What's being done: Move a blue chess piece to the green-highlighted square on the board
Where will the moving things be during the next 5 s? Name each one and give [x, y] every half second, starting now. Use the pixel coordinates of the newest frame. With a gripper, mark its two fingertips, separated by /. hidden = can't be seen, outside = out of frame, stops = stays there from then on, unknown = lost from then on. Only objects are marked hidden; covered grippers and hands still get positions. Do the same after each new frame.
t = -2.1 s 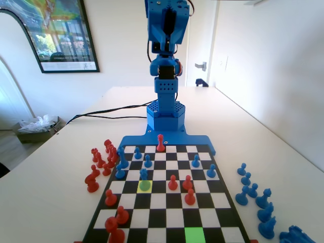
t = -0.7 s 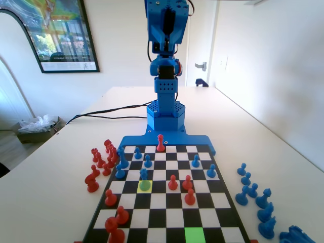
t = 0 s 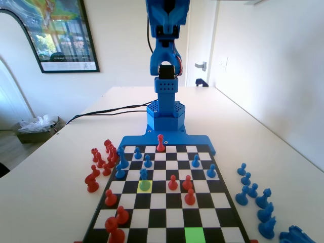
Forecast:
blue chess queen: [144, 181] [144, 181] [144, 181] [144, 181] [144, 181] [144, 181] [144, 181] [144, 181] [145, 180] [148, 179] [151, 177]
gripper: [166, 50]/[166, 50] [146, 108]/[146, 108] [140, 135]/[148, 136] [135, 163]/[143, 164] [140, 173]/[147, 174] [144, 180]/[151, 181] [143, 183]/[151, 184] [140, 187]/[148, 188] [140, 191]/[147, 192] [142, 194]/[146, 194] [145, 185]/[148, 185]

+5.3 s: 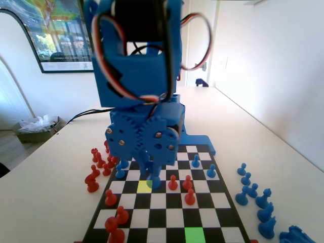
blue chess queen: [152, 176] [174, 194] [195, 213] [203, 227] [198, 232] stops
gripper: [153, 189]/[157, 190] [174, 208]/[179, 209] [204, 235]/[210, 235] outside outside outside outside outside [200, 179]/[200, 179] [169, 74]/[169, 74] [164, 70]/[165, 70]

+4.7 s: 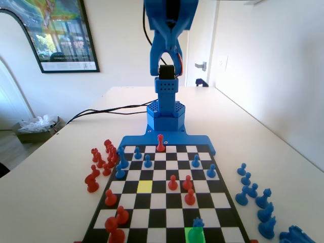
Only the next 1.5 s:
gripper: [167, 69]/[168, 69] [165, 73]/[165, 73] [165, 62]/[165, 62] [164, 63]/[168, 63]

